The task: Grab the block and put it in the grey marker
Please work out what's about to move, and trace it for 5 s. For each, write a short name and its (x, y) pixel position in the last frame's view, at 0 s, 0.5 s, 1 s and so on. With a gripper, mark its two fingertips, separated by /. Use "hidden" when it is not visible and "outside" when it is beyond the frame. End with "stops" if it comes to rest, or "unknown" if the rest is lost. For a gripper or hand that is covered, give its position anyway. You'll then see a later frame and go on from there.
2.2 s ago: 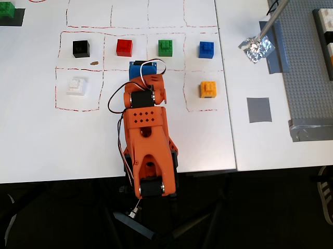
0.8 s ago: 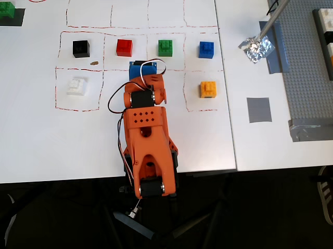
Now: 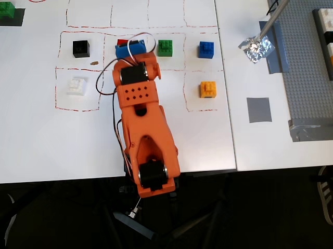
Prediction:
gripper: (130, 53)/(130, 53) (82, 49)/(82, 49) (74, 50)/(75, 41) (80, 58)/(81, 39) (81, 58)/(80, 37) (86, 56)/(85, 35) (89, 52)/(88, 33) (92, 57)/(91, 39) (92, 57)/(91, 45) (79, 39)/(82, 25) (119, 42)/(132, 30)

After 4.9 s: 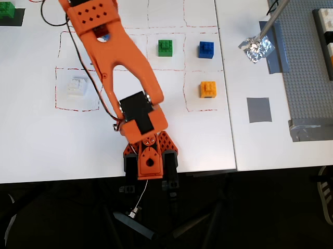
gripper: (103, 37)/(114, 24) (181, 76)/(197, 70) (232, 102)/(247, 100) (254, 111)/(270, 110) (251, 116)/(266, 116) (252, 116)/(267, 116) (252, 116)/(276, 115) (257, 112)/(284, 109) (214, 91)/(214, 91) (169, 59)/(169, 59) (152, 48)/(152, 48)

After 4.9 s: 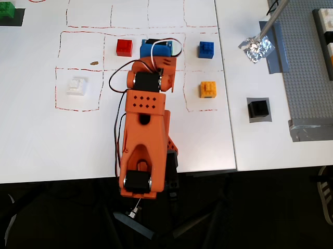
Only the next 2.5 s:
gripper: (156, 46)/(156, 46) (142, 62)/(142, 62) (140, 65)/(140, 65) stops

